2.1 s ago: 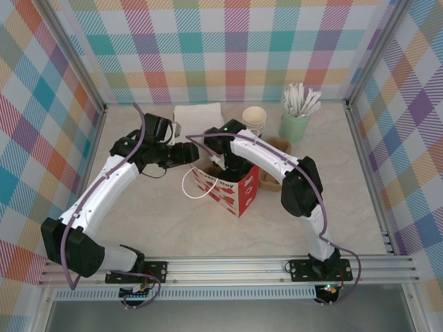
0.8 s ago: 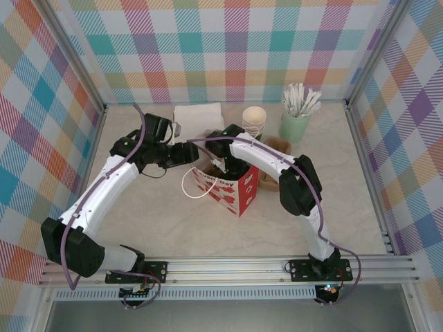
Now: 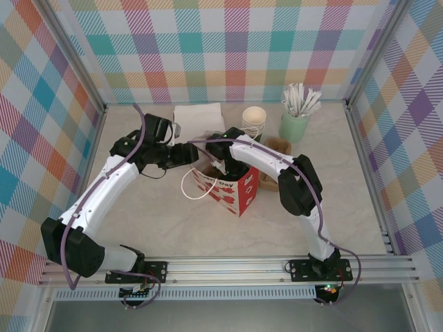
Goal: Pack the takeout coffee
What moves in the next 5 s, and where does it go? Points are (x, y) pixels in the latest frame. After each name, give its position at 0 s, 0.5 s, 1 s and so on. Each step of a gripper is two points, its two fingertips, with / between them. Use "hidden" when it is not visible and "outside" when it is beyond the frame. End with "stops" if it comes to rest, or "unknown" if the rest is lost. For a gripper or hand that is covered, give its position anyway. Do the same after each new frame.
robot's right gripper: (231, 198)/(247, 186) (231, 199)/(247, 187) (231, 199)/(247, 187) (231, 199)/(247, 187) (227, 197)/(246, 184) (223, 192)/(242, 179) (222, 185)/(243, 173) (221, 176)/(243, 163) (222, 166)/(244, 153) (227, 153)/(251, 138) (241, 146)/(267, 132)

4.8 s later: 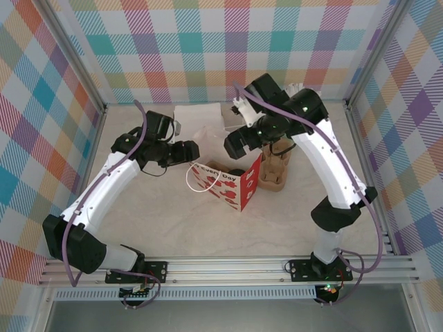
white wrapped straw: hidden hidden (298, 108) (298, 108) hidden hidden hidden hidden (302, 109) (279, 117) (250, 128)
robot's left gripper: (180, 159)/(197, 155) (180, 158)/(197, 153) (173, 149)/(193, 145) (153, 153)/(175, 149) (139, 167)/(164, 160) stops
robot's right gripper: (232, 149)/(258, 135) (262, 143)/(290, 133) (295, 147)/(323, 148) (298, 140)/(318, 143) (289, 112)/(305, 113) (291, 106)/(301, 107) (294, 111)/(296, 111) (302, 107)/(303, 107) (312, 101)/(314, 101) (317, 104)/(319, 104) (274, 122)/(275, 122)

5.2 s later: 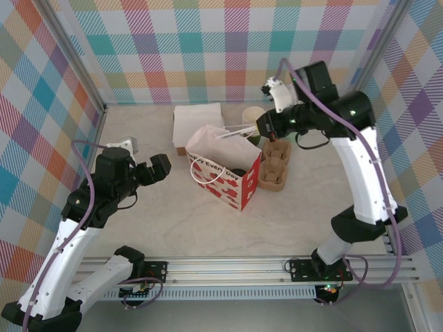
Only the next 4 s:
white wrapped straw: (239, 132) (219, 152) (217, 168) (226, 174) stops
robot's left gripper: (140, 167)/(165, 160) (140, 167)/(165, 160) (140, 167)/(166, 160) (143, 169)/(168, 161) (148, 158)/(165, 145) (158, 150)/(170, 139) (166, 141)/(174, 133) (172, 143)/(176, 139) (174, 139)/(175, 138)
robot's right gripper: (257, 127)/(258, 126) (229, 143)/(230, 142) (219, 150)/(222, 148) (221, 140)/(236, 130) (253, 143)/(280, 128) (263, 159)/(290, 146) (259, 161)/(285, 150) (258, 162)/(283, 150) (256, 162)/(281, 151)

